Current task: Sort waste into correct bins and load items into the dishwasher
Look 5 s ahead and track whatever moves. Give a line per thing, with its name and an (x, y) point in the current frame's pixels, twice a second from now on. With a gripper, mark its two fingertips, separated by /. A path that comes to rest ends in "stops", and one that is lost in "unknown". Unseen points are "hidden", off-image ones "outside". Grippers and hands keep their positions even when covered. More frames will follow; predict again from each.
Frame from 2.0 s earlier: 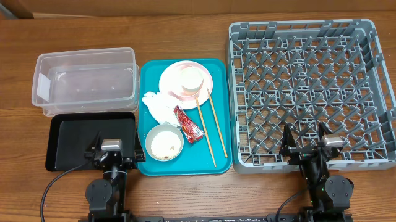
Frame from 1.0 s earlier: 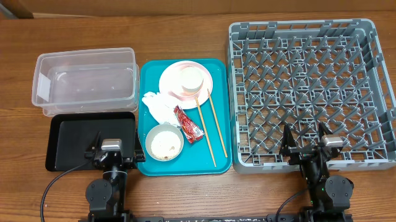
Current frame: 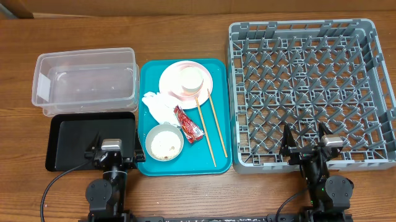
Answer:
robot's left gripper: (101, 131)/(135, 130) (101, 131)/(135, 130) (113, 127)/(148, 134) (117, 124)/(151, 130) (152, 122)/(152, 122) (170, 137)/(175, 136) (178, 142)/(186, 143) (179, 143)/(185, 144) (178, 145)/(185, 145) (181, 149)/(185, 149) (181, 149)/(182, 149)

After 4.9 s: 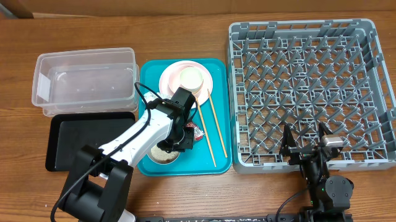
grey bowl: (164, 146) (140, 144) (115, 142) (96, 142) (85, 144) (86, 136) (87, 127) (85, 124) (83, 120) (81, 117) (91, 123)
white rice: (165, 149) (141, 146) (117, 143) (97, 144) (88, 148) (89, 150) (91, 152) (90, 151) (89, 149) stops
robot's left gripper: (182, 149)/(182, 149) (180, 147)/(180, 147) (148, 131)/(148, 131) (104, 132)/(104, 132) (102, 133)/(102, 133) (93, 125)/(93, 125) (89, 122)/(89, 122) (83, 114)/(83, 114) (75, 113)/(75, 113) (77, 114)/(77, 114) (78, 115)/(78, 114)

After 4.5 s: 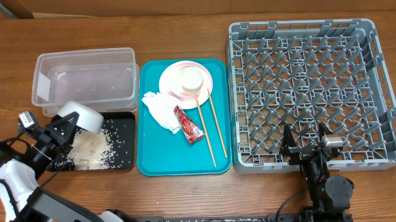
grey bowl: (81, 117) (91, 123) (100, 129) (112, 134) (134, 139) (156, 143) (160, 146) (159, 148) (157, 150) stops
robot's left gripper: (77, 114)/(77, 114) (78, 115)/(78, 114) (82, 117)/(82, 117) (108, 121)/(108, 121) (158, 122)/(158, 122) (181, 142)/(181, 142) (178, 146)/(178, 146) (177, 151)/(177, 151) (174, 152)/(178, 152) (176, 130)/(183, 130) (182, 136)/(194, 133)

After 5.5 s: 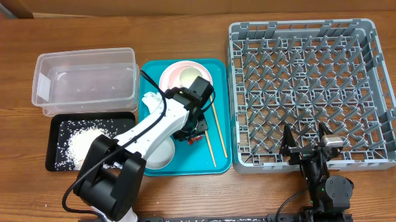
red wrapper: (189, 125) (189, 128) (189, 128) (189, 129) (181, 121) (126, 101) (98, 91) (96, 90) (99, 89) (102, 88) (102, 88)
robot's left gripper: (187, 136)/(195, 133) (183, 139)/(193, 136) (184, 138)/(192, 135) (188, 139)/(188, 139) (175, 126)/(175, 126) (124, 95)/(124, 95) (92, 93)/(92, 92) (95, 95)/(101, 88) (141, 102)/(144, 100) (155, 116)/(169, 113) (156, 117)/(172, 114)

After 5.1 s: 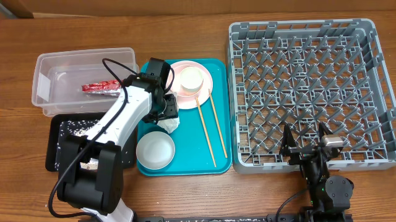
crumpled white napkin: (161, 110) (161, 110) (163, 112) (163, 109) (161, 76) (124, 76) (113, 82) stops
robot's left gripper: (157, 116)/(173, 113) (158, 117)/(174, 114) (158, 120)/(174, 118) (165, 119)/(165, 119) (160, 75)/(160, 75) (116, 78)/(116, 77) (109, 90)/(109, 90) (108, 89)/(109, 88) (106, 92)/(114, 89) (100, 89)/(110, 85) (102, 82)/(102, 82)

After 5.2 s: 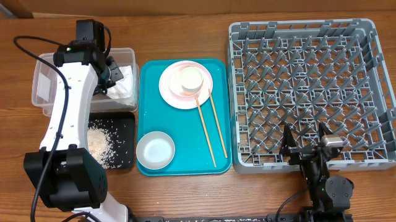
grey bowl: (155, 150) (155, 150) (155, 150) (156, 150) (159, 147) (161, 143) stops
robot's left gripper: (109, 83)/(109, 83) (131, 112)/(131, 112) (153, 143)/(153, 143) (167, 145)/(167, 145) (170, 139)/(170, 139) (171, 135)/(171, 135) (169, 137)/(169, 137) (167, 122)/(167, 122) (138, 109)/(138, 109) (108, 104)/(113, 92) (100, 115)/(114, 96)
robot's right gripper: (287, 125)/(319, 123) (287, 125)/(319, 123) (287, 125)/(319, 123) (287, 125)/(319, 123) (287, 125)/(319, 123) (287, 125)/(319, 123) (287, 125)/(319, 123) (287, 125)/(319, 123) (278, 128)/(309, 123) (283, 107)/(314, 100) (210, 102)/(236, 97)

